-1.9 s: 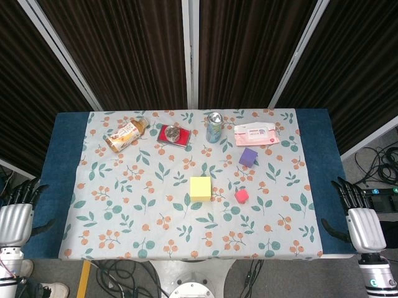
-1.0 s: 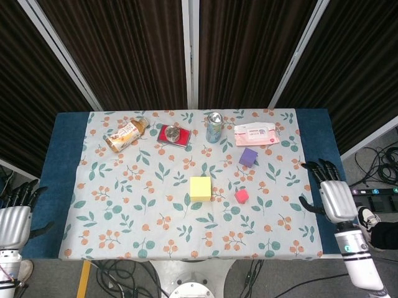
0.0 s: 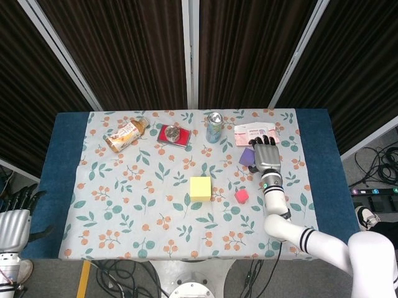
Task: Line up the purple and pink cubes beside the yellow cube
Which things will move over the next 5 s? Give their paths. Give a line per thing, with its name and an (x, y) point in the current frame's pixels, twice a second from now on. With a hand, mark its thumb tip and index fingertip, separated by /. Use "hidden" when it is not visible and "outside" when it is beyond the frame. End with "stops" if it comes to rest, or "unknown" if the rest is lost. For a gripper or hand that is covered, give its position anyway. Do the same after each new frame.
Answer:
purple cube: (248, 157) (248, 157) (246, 156) (237, 164) (224, 180) (219, 188) stops
right robot hand: (249, 167)/(250, 143) (250, 165)/(251, 145) (247, 164)/(246, 146) (240, 171)/(236, 153) (228, 187)/(221, 170) (223, 195)/(215, 177) (222, 195)/(214, 178) (222, 195)/(214, 177) (223, 195)/(214, 177) (227, 192)/(216, 168) (233, 184)/(224, 158)

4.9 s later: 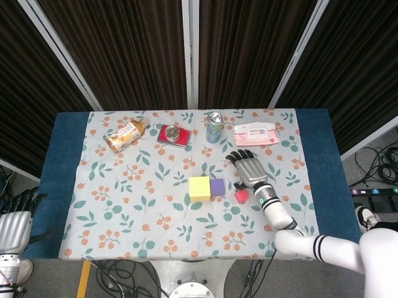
pink cube: (241, 196) (241, 196) (241, 196) (241, 196) (241, 196) (241, 196) (235, 190) (230, 186) stops
right robot hand: (234, 184)/(226, 158) (228, 185)/(219, 158) (227, 187)/(217, 160) (246, 194)/(235, 170) (248, 204)/(236, 184) (245, 201)/(238, 189) (238, 195)/(233, 183) (233, 192)/(229, 178) (231, 192)/(227, 179) (230, 192)/(226, 178) (234, 192)/(229, 175)

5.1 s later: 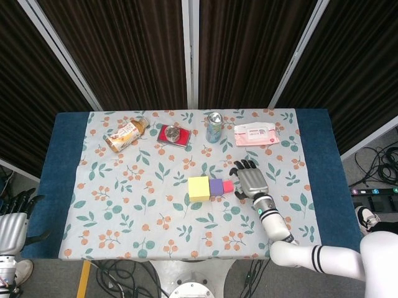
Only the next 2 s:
right robot hand: (236, 192)/(230, 174) (241, 202)/(236, 184) (237, 204)/(232, 185) (250, 194)/(244, 173) (294, 203)/(295, 171)

